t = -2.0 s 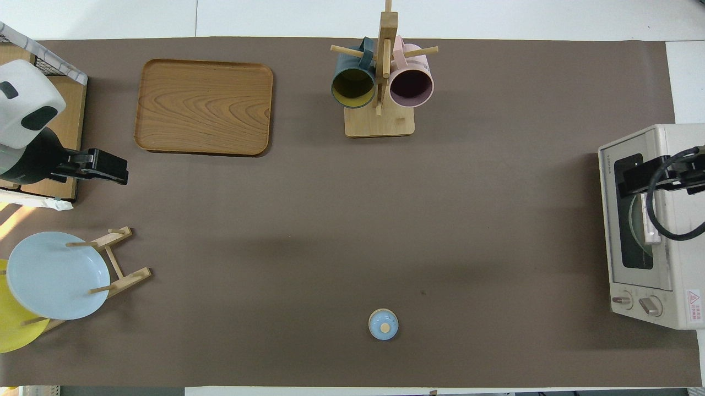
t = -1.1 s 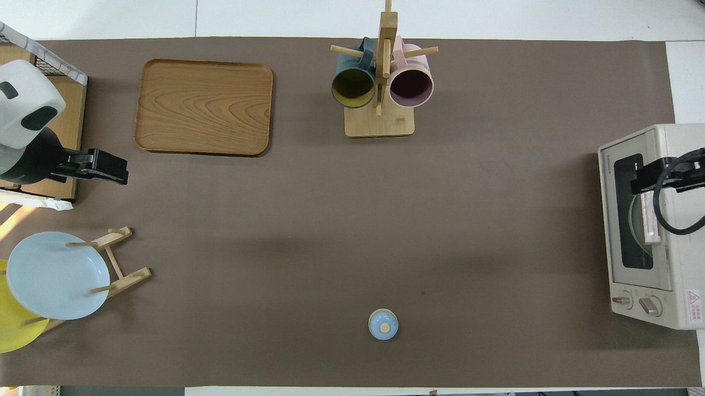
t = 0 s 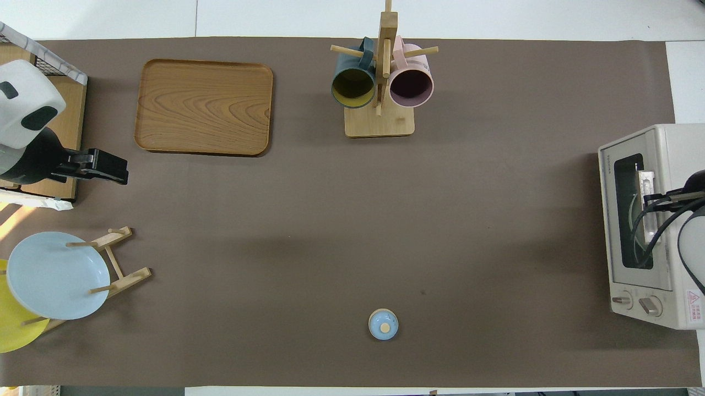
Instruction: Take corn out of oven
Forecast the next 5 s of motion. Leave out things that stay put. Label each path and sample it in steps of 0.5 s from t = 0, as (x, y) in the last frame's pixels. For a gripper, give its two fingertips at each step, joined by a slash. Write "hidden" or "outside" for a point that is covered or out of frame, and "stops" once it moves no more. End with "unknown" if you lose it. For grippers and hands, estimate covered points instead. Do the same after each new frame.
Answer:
toaster oven door: (636, 211) (635, 211) (629, 211) (608, 213) (585, 214) (574, 215) stops
pale green plate: (665, 216) (665, 216) (665, 216) hidden hidden hidden hidden hidden hidden (628, 217) (628, 217)
robot's right gripper: (654, 205)/(654, 205) (648, 207)/(648, 207) (639, 207)/(638, 207) (592, 207)/(591, 207) (544, 205)/(543, 205) (533, 206)/(533, 206) (529, 207)/(529, 207) (515, 204)/(514, 204) (564, 200)/(550, 200) (586, 214)/(569, 215) (594, 219)/(576, 220)

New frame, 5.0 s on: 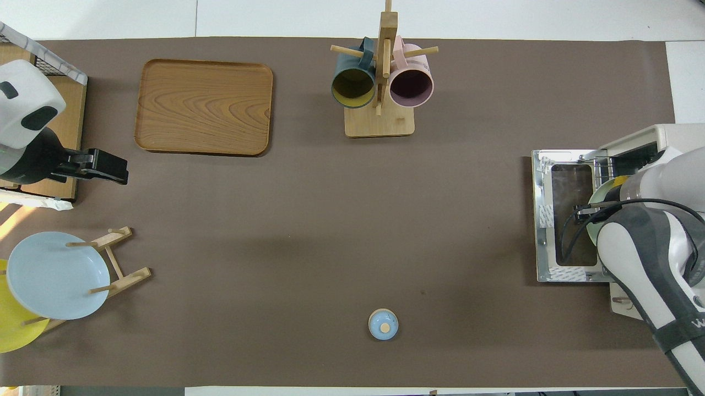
pale green plate: (628, 217) (628, 216) (611, 215) (535, 216) (447, 226) (381, 235) (361, 222) stops
yellow corn cob: (625, 216) (624, 215) (622, 215) hidden (470, 227) (402, 235) (382, 222) (365, 222) (358, 222) stops
robot's left gripper: (121, 175)/(63, 174) (121, 175)/(63, 174) (121, 175)/(63, 174) (121, 175)/(63, 174) (121, 175)/(63, 174) (121, 175)/(63, 174) (121, 175)/(63, 174) (121, 175)/(63, 174) (136, 178)/(78, 174) (246, 192)/(195, 188) (344, 206)/(300, 200)
robot's right gripper: (593, 219)/(576, 220) (600, 223)/(584, 224) (586, 221)/(583, 222) (489, 224)/(488, 224) (414, 232)/(413, 232) (342, 233)/(341, 233) (323, 219)/(321, 218) (338, 204)/(318, 201) (470, 178)/(445, 176) (495, 195)/(474, 194) (509, 207)/(493, 206)

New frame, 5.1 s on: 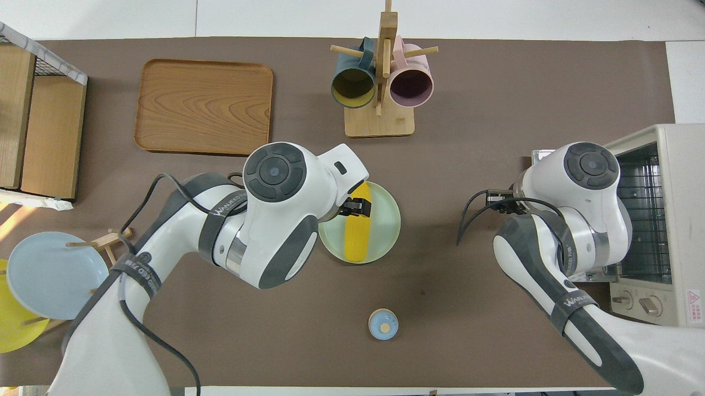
toaster oven door: (571, 216) (571, 216) (580, 214) (607, 213) (635, 211) stops
yellow corn cob: (358, 222) (358, 222) (358, 222) (339, 199) (278, 148) (221, 110) (217, 95) (216, 100) stops
robot's left gripper: (356, 208)/(314, 202) (376, 219)/(338, 214) (377, 228)/(342, 224) (365, 216)/(342, 214) (287, 145)/(262, 148) (223, 110)/(199, 112) (228, 100)/(207, 101) (227, 107)/(206, 107) (232, 108)/(202, 109) (213, 93)/(174, 94) (142, 98)/(91, 101)
robot's right gripper: (508, 210)/(501, 209) (521, 214)/(521, 214) (538, 212)/(537, 212) (603, 206)/(602, 206) (641, 204)/(640, 204) (656, 200)/(632, 207) (638, 185)/(584, 196) (629, 182)/(573, 191) (620, 182)/(564, 189) (622, 186)/(565, 194) (628, 187)/(571, 193)

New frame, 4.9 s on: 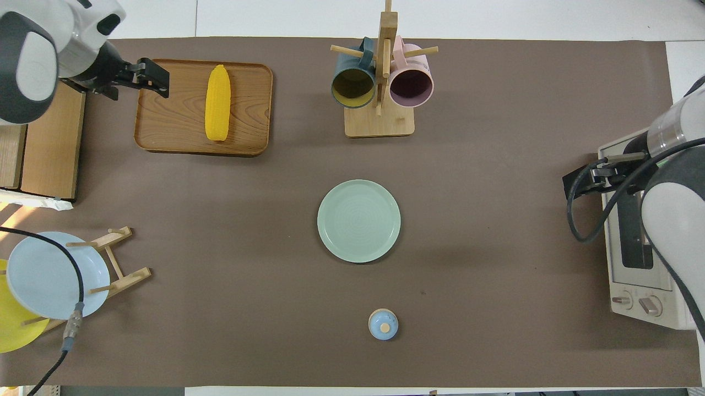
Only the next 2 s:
robot's left gripper: (152, 94)/(103, 97) (103, 140)/(46, 146) (109, 180)/(53, 187) (113, 173)/(55, 177) (114, 172)/(57, 176)

